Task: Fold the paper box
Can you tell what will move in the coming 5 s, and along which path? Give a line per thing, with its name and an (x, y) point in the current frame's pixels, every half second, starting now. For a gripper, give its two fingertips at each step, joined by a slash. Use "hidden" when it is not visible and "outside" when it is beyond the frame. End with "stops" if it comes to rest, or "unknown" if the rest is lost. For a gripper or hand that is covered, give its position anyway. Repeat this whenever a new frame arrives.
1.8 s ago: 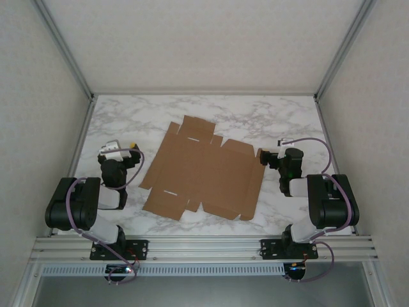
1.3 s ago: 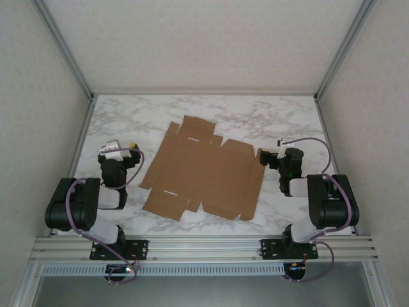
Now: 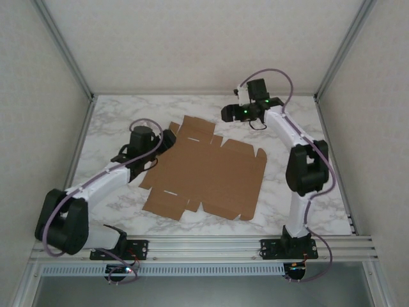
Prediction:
brown cardboard box blank: (201, 170) (201, 167) (201, 164) (203, 165) (206, 170) (208, 171) (208, 171) (207, 171) (206, 168) (208, 153) (209, 146)
robot's left gripper: (158, 144)/(171, 135) (164, 161)/(173, 154) (169, 144)/(178, 136) (181, 128)/(191, 123) (202, 131)/(214, 128) (202, 132)/(213, 129) (201, 132)/(213, 129) (201, 132)/(212, 128) (195, 128)/(207, 123) (186, 106)/(194, 91) (193, 110)/(198, 91)
robot's right gripper: (224, 116)/(238, 115) (210, 124)/(223, 124) (232, 137)/(246, 141) (227, 156)/(240, 161) (231, 144)/(249, 147) (246, 129)/(260, 130) (247, 132)/(253, 133) (249, 134)/(251, 134) (249, 134)/(249, 134) (257, 124)/(257, 124) (259, 124)/(259, 124)

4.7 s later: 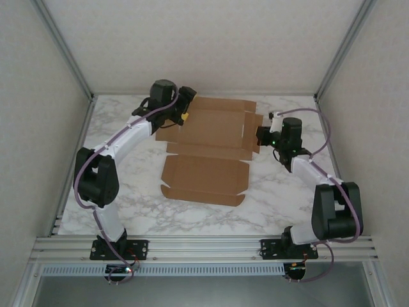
brown cardboard box blank: (208, 148) (209, 145) (210, 147) (211, 149) (211, 150) (201, 147) (197, 145) stops
robot's left gripper: (188, 113)/(195, 96) (195, 107)/(200, 88) (199, 108)/(202, 96) (203, 109)/(204, 105) (203, 116)/(204, 109) (203, 109)/(203, 109) (199, 108)/(199, 108) (198, 114)/(198, 113) (197, 116)/(197, 116) stops
robot's right gripper: (258, 128)/(258, 128) (260, 125)/(260, 125) (262, 126)/(262, 126) (261, 129)/(261, 129) (262, 130)/(262, 130) (261, 129)/(263, 129) (260, 124)/(268, 124) (252, 131)/(256, 132) (242, 135)/(247, 140) (237, 136)/(245, 142) (228, 126)/(235, 132)

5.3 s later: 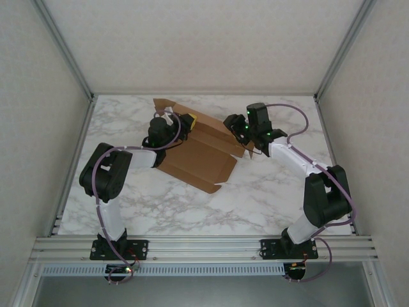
brown cardboard box blank: (196, 145) (195, 145) (193, 146) (190, 147) (190, 148) (188, 151) (187, 153) (186, 154) (183, 154) (184, 153) (185, 151)
robot's left gripper: (196, 118)/(196, 117) (194, 120)/(194, 119) (191, 119)/(191, 118) (186, 120)/(187, 120) (185, 114)/(185, 114) (182, 110)/(182, 110) (180, 115)/(180, 115) (180, 115)/(180, 115) (178, 115)/(178, 115) (175, 116)/(175, 115) (176, 112)/(175, 112)
robot's right gripper: (225, 123)/(231, 130) (236, 130)/(243, 134) (242, 151)/(242, 151) (241, 126)/(241, 126) (237, 137)/(240, 138) (237, 141)/(237, 141) (228, 132)/(228, 132) (227, 143)/(235, 146) (223, 146)/(232, 149) (226, 145)/(237, 149) (223, 149)/(235, 152)

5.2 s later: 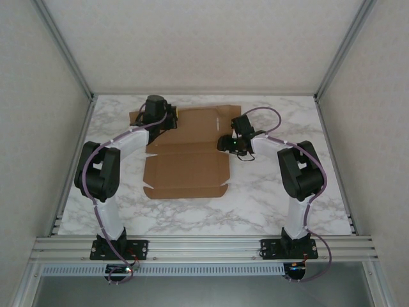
brown cardboard box blank: (186, 150) (184, 152) (183, 153) (182, 153) (183, 144) (184, 137) (183, 139) (183, 141) (182, 142) (179, 143) (176, 145)
robot's right gripper: (220, 146)/(232, 149) (210, 143)/(220, 146) (202, 146)/(212, 148) (202, 147)/(212, 149) (210, 130)/(221, 130) (242, 121)/(254, 121) (250, 122)/(258, 121) (249, 126)/(255, 124) (233, 131)/(239, 128) (222, 135)/(227, 130) (219, 137)/(224, 133)

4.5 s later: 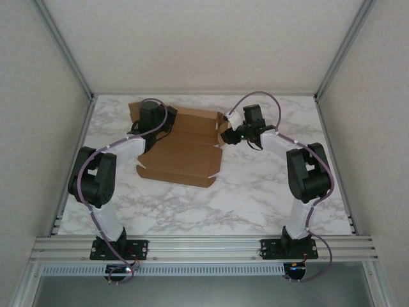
brown cardboard box blank: (179, 143) (176, 145) (174, 145) (173, 143) (177, 139) (181, 135) (182, 134) (183, 132) (183, 130) stops
robot's left gripper: (176, 111)/(176, 111) (176, 111)/(176, 111) (175, 110)/(175, 110) (174, 109)/(175, 108) (176, 108)/(176, 108) (177, 109)/(177, 109) (178, 108)/(178, 108) (179, 104)/(179, 104) (181, 100)/(181, 100) stops
robot's right gripper: (222, 135)/(227, 130) (219, 137)/(223, 133) (215, 136)/(219, 132) (213, 131)/(217, 128) (202, 130)/(207, 127) (210, 130)/(216, 127) (219, 126)/(226, 122) (218, 130)/(229, 124) (217, 122)/(230, 114) (217, 114)/(229, 107) (215, 120)/(226, 114)

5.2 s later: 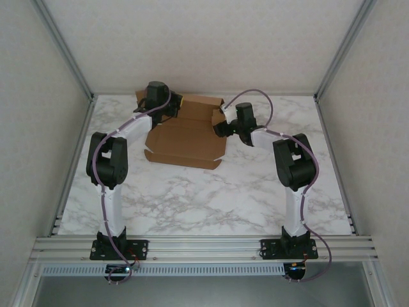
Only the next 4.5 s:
brown cardboard box blank: (183, 129) (183, 129) (183, 129) (185, 130) (187, 134) (188, 139) (189, 144) (190, 148) stops
robot's left gripper: (182, 100)/(182, 99) (182, 100)/(182, 100) (182, 100)/(182, 99) (182, 102)/(182, 102) (183, 104)/(183, 104) (185, 127)/(186, 119) (185, 126)/(186, 125) stops
robot's right gripper: (216, 126)/(227, 119) (218, 114)/(227, 109) (217, 113)/(223, 110) (220, 114)/(224, 112) (222, 111)/(223, 111) (223, 124)/(224, 124) (222, 126)/(223, 126) (220, 131)/(228, 127) (223, 130)/(228, 128) (222, 126)/(223, 125)

